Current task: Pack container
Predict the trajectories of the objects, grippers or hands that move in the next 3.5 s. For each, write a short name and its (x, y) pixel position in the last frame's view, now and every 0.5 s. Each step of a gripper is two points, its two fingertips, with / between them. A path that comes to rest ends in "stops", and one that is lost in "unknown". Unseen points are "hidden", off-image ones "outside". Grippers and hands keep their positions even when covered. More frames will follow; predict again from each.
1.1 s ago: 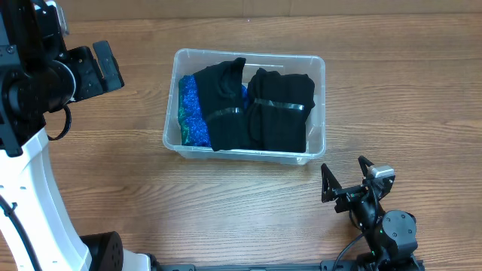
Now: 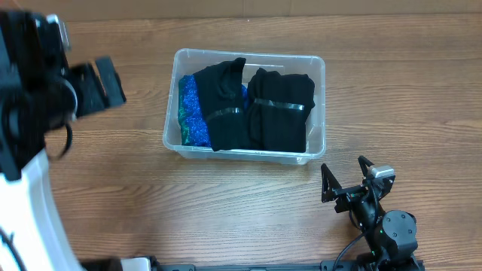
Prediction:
robot's left gripper: (65, 100)/(119, 83) (67, 105)/(124, 98) (119, 153)/(163, 153) (139, 165)/(178, 169) stops

